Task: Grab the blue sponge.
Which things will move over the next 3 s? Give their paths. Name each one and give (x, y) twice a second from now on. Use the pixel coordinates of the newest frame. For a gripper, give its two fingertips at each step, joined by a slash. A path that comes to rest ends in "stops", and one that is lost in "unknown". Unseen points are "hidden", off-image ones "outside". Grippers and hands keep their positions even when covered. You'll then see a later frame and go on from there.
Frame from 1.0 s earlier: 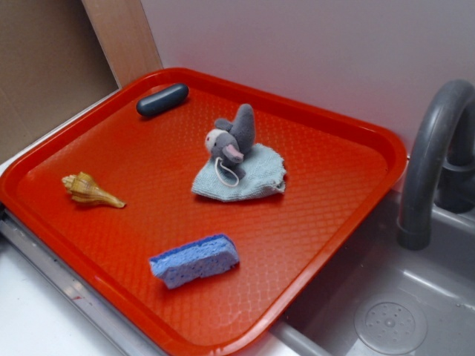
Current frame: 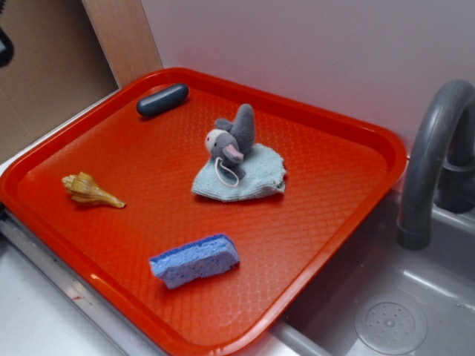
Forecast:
blue sponge: (194, 260) (194, 260) (194, 260) (196, 262) (203, 268) (187, 244) (148, 163)
robot's right gripper: outside/(5, 56) (101, 146)/(106, 178) (167, 216)/(186, 269) (195, 248)/(218, 297) (213, 272)/(233, 318) (205, 275)/(215, 302) (146, 99)/(160, 104)

